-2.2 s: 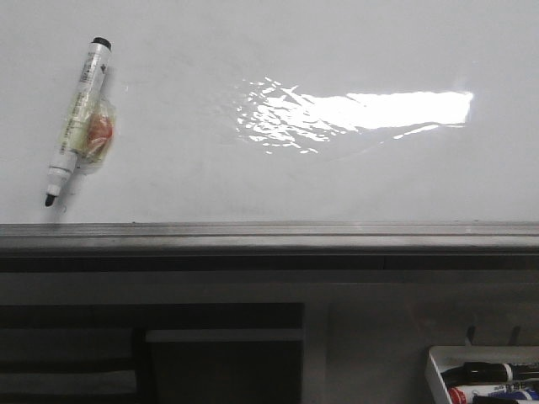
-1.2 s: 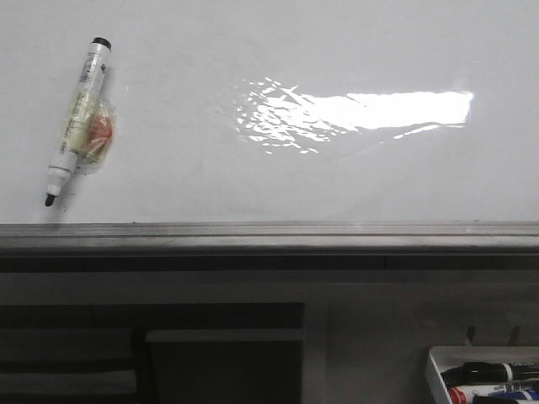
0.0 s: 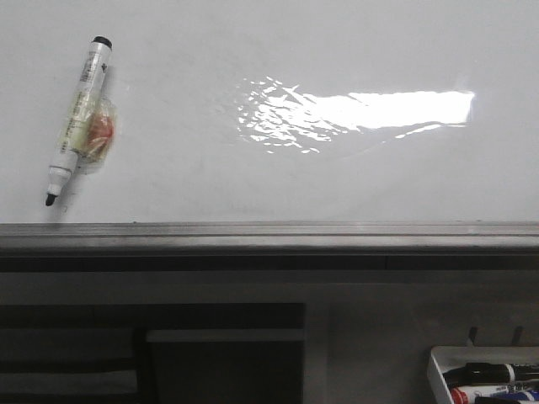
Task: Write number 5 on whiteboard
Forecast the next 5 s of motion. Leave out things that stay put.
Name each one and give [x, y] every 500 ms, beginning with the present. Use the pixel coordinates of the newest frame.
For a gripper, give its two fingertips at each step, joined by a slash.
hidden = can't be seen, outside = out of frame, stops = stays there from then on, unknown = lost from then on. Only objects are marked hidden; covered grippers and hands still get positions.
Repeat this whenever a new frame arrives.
white marker with taped red magnet: [81, 124] [81, 124] [81, 124] [81, 124] [81, 124] [84, 125] [105, 116] [154, 77] [196, 94] stops
left gripper: outside outside outside outside [73, 155]/[8, 120] [104, 181]/[44, 136] [95, 188]/[67, 164] [122, 160]/[100, 124] [150, 179]/[131, 132] [156, 180]/[136, 129] [156, 180]/[136, 128]
right gripper: outside outside outside outside outside outside outside outside [334, 84]/[370, 81] [223, 69]/[263, 70] [203, 58]/[243, 63]

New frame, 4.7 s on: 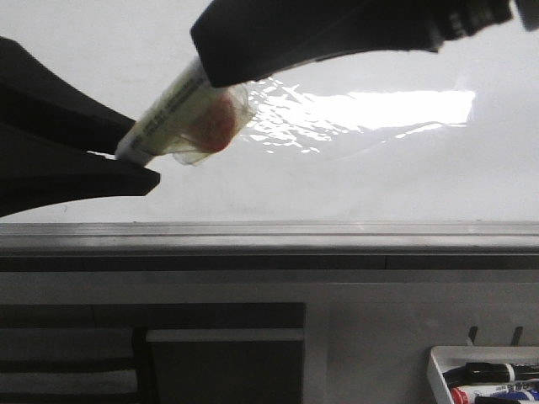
white marker with taped red magnet: [197, 95] [197, 91] [204, 51] [199, 7] [210, 24] [224, 84] [184, 54] [177, 18] [208, 24] [231, 26] [203, 26]
left gripper: [156, 182]/[136, 130] [156, 178]/[136, 127] [65, 70]/[47, 39] [11, 27]/[1, 5] [7, 32]/[0, 8] [7, 32]/[0, 8] [7, 32]/[0, 8] [7, 32]/[0, 8] [7, 32]/[0, 8] [12, 31]/[2, 7] [55, 49]/[30, 20]
right gripper: [202, 61]/[243, 66] [203, 56]/[243, 61] [214, 18]/[252, 25] outside outside [225, 81]/[260, 88] outside outside outside [236, 1]/[265, 5] outside

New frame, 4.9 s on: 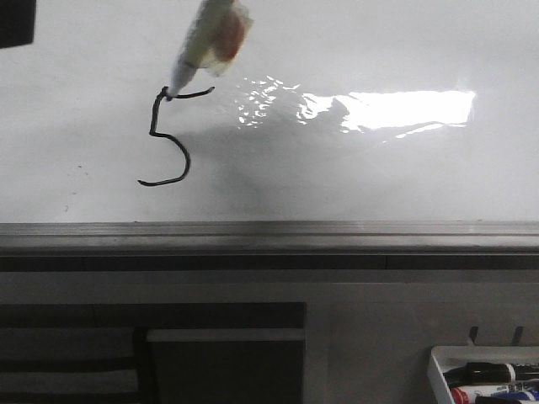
white marker with taped red magnet: [216, 18] [148, 58] [132, 66] [104, 61] [40, 132] [69, 136] stops
left gripper: [34, 27]/[10, 3] [141, 136]/[112, 88] [138, 131]/[101, 89] [120, 112]/[83, 88] [61, 163]/[29, 65] [90, 165]/[72, 82] outside outside outside outside outside
right gripper: outside [149, 10]/[190, 14] [126, 20]/[171, 24] [83, 2]/[206, 13] outside outside outside outside outside outside outside

